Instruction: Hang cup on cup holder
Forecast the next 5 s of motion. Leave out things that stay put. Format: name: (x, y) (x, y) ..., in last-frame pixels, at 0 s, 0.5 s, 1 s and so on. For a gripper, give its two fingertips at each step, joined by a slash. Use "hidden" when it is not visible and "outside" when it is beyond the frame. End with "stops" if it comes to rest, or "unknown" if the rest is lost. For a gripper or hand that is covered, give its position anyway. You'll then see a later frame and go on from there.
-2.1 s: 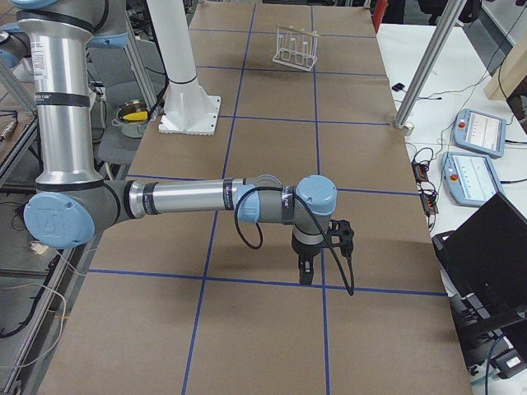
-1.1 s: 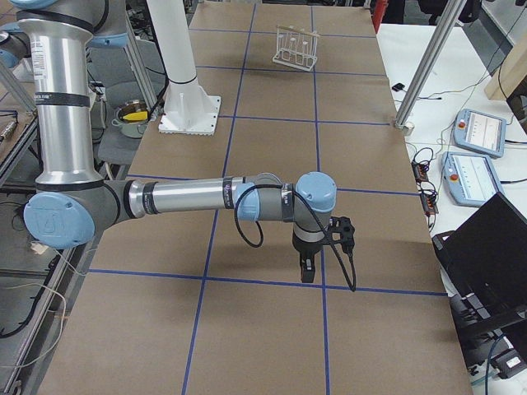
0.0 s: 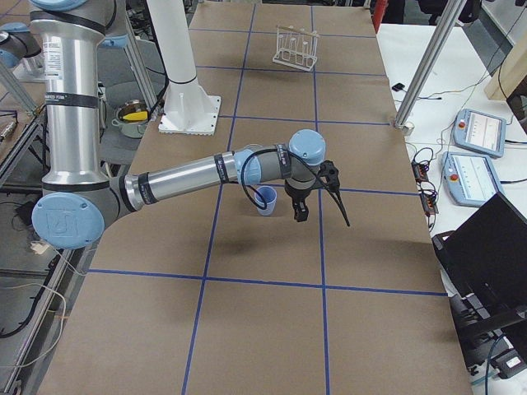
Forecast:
light blue cup: (265, 201) (265, 201) (265, 201) (265, 201) (265, 201) (265, 201) (272, 188) (284, 160) (292, 120) (299, 79) (286, 55)
robot's left gripper: outside/(290, 2) outside/(290, 2) outside/(290, 3) outside/(290, 3) outside/(290, 3) outside/(290, 3) outside/(291, 3) outside/(302, 0) outside (316, 13)/(316, 11) (306, 19)/(309, 8)
robot's right gripper: (290, 192)/(297, 217) (278, 191)/(287, 214) (271, 192)/(280, 213) (267, 191)/(276, 211) (267, 193)/(276, 213) (269, 199)/(274, 211) (275, 197)/(275, 198) (293, 164)/(293, 165) (305, 127)/(305, 128) (302, 87)/(302, 88) (289, 57)/(289, 59)

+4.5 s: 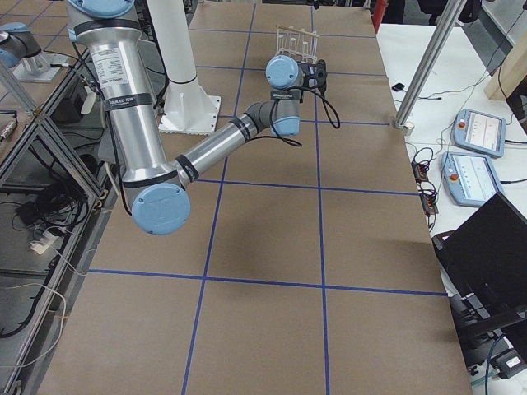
light blue cup: (300, 77) (286, 54) (272, 31) (267, 26) (264, 26) (262, 26) (263, 27) (263, 27) (261, 27) stops
robot's left gripper: (315, 14)/(316, 11) (306, 19)/(308, 8) (289, 27)/(293, 8) (273, 34)/(279, 11) (271, 35)/(277, 12) (264, 39)/(271, 16) (261, 38)/(268, 16) (260, 38)/(267, 15) (261, 37)/(267, 18) (258, 36)/(263, 19) (258, 35)/(262, 18)
robot's right gripper: (302, 86)/(302, 87) (288, 57)/(289, 58) (273, 42)/(274, 43) (265, 41)/(265, 42) (262, 39)/(263, 40) (263, 40)/(263, 41) (264, 41)/(264, 42) (264, 42)/(264, 43) (263, 42)/(263, 43) (261, 34)/(262, 49) (264, 33)/(266, 58)

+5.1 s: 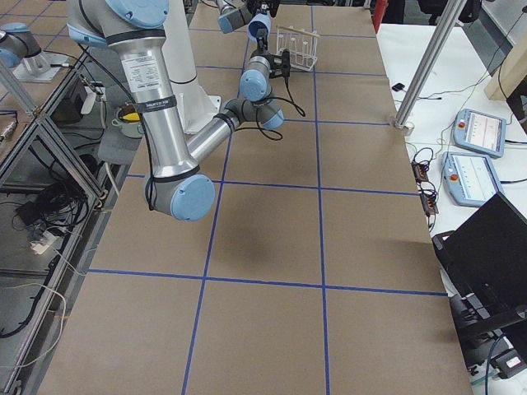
light blue cup: (259, 26) (281, 22) (302, 17) (317, 14) (316, 19) (314, 23) (312, 27) (310, 31) (308, 37) (304, 48) (304, 52)
robot's left gripper: (259, 34)/(264, 18) (289, 28)/(293, 14) (309, 21)/(311, 13) (314, 10)/(316, 7) (312, 6)/(312, 10) (313, 15)/(312, 22) (313, 22)/(312, 29) (310, 26)/(309, 33) (309, 28)/(307, 36) (306, 33)/(304, 41) (304, 32)/(302, 42)
robot's right gripper: (265, 35)/(267, 60) (289, 62)/(291, 87) (329, 117)/(335, 142) (330, 181)/(339, 205) (313, 222)/(322, 246) (297, 231)/(303, 257) (294, 226)/(299, 252) stops

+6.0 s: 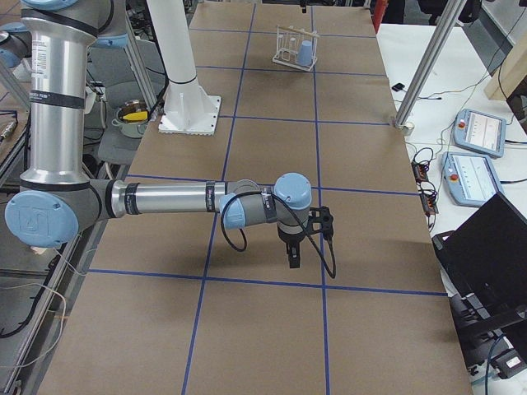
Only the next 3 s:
robot's left gripper: (306, 8)/(303, 17) outside/(301, 0) outside outside/(293, 0) stops
robot's right gripper: (290, 236)/(293, 263) (284, 245)/(284, 273) (282, 251)/(279, 280) (280, 250)/(275, 279) stops

